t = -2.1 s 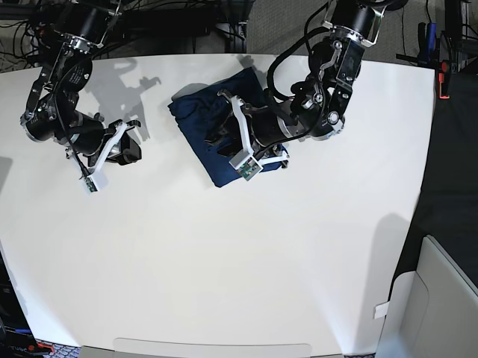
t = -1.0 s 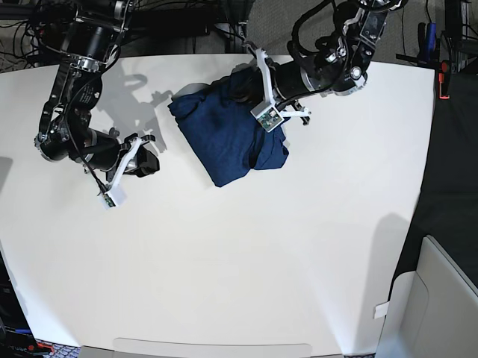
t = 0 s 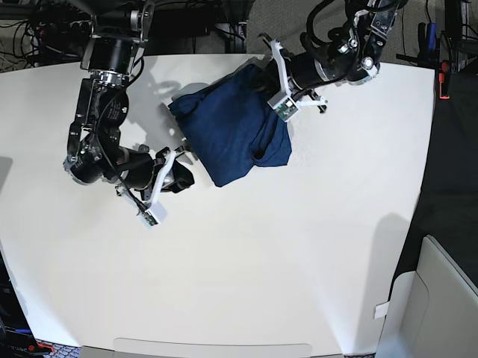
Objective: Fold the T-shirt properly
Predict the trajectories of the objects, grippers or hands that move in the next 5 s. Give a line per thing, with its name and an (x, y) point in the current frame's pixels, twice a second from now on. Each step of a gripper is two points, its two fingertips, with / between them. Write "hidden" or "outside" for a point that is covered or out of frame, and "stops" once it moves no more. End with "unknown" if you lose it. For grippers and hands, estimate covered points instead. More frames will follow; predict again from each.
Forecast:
dark blue T-shirt: (231, 124) (235, 121) (239, 117) (240, 117) (242, 117) (244, 117) (245, 118) (239, 125) (227, 136) (229, 140) (230, 144)
robot's left gripper: (259, 94)/(253, 87) (286, 131)/(273, 121) (247, 145)/(234, 133) (280, 152)/(268, 143) (305, 144)/(291, 135) (245, 111)/(237, 102) (245, 91)/(244, 90) (249, 98)/(247, 96) (259, 137)/(257, 136) (262, 160)/(261, 159) (302, 150)/(301, 149)
robot's right gripper: (194, 174)/(188, 178) (197, 179)/(191, 183) (197, 175)/(191, 178) (197, 175)/(191, 179) (205, 183)/(199, 187) (242, 202)/(240, 204) (246, 168)/(244, 171) (229, 153)/(227, 155) (193, 141)/(191, 143) (178, 135)/(177, 137) (193, 160)/(191, 163)

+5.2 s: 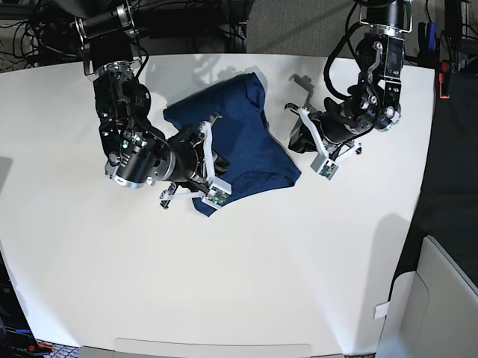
dark blue T-shirt: (231, 145) (212, 151) (194, 157) (168, 164) (138, 169) (136, 169) (137, 167) (137, 168) (138, 173) (141, 179) (153, 197)
robot's left gripper: (294, 146)/(293, 146) (330, 159)/(328, 158) (342, 155)/(340, 155) (341, 150)/(340, 150) (341, 150)/(339, 149) (342, 151)/(340, 150) (338, 153)/(337, 152) (338, 158)/(337, 157) (339, 162)/(337, 162) (339, 161)/(338, 161) (339, 155)/(338, 154)
robot's right gripper: (222, 160)/(220, 163) (254, 137)/(253, 139) (237, 133)/(236, 135) (191, 156)/(190, 157) (164, 168)/(162, 169) (175, 126)/(174, 128) (137, 126)/(136, 128) (121, 117)/(119, 119) (112, 122)/(110, 124) (108, 140)/(107, 142) (126, 160)/(125, 161)

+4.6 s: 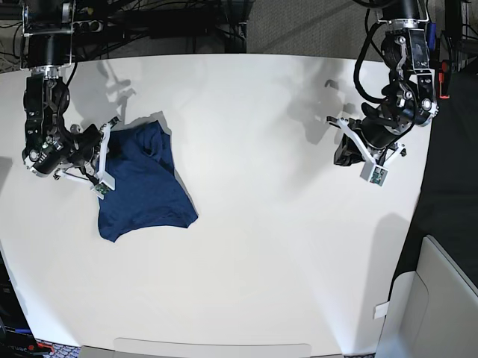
dark blue T-shirt: (142, 182) (156, 201) (165, 213) (164, 208) (164, 208) (164, 208) (164, 208) (165, 209) (166, 211) stops
robot's left gripper: (339, 159)/(338, 158) (339, 154)/(338, 153) (339, 153)/(338, 152) (345, 156)/(343, 155) (348, 127)/(346, 126) (347, 112)/(345, 111) (359, 107)/(357, 107) (362, 107)/(360, 107) (363, 107)/(361, 107) (362, 108)/(361, 107) (375, 97)/(374, 96)
robot's right gripper: (108, 145)/(107, 146) (131, 162)/(129, 164) (144, 169)/(142, 170) (156, 161)/(154, 163) (110, 129)/(109, 131) (129, 142)/(127, 143) (125, 160)/(123, 160) (133, 150)/(131, 151) (147, 156)/(145, 157) (139, 159)/(137, 160) (121, 141)/(119, 143)

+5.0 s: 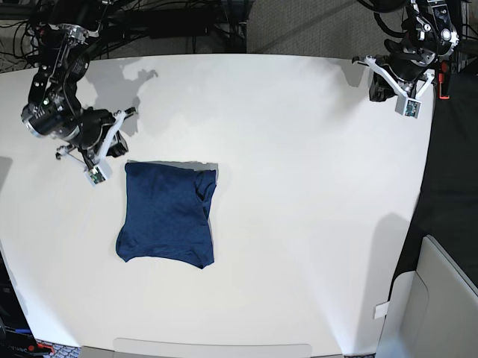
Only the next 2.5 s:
robot's left gripper: (375, 97)/(374, 96) (403, 65)/(402, 65) (389, 25)/(389, 25) outside outside outside
robot's right gripper: (121, 141)/(119, 143) (80, 66)/(78, 67) outside outside (139, 7)/(137, 7) (178, 1)/(176, 1)

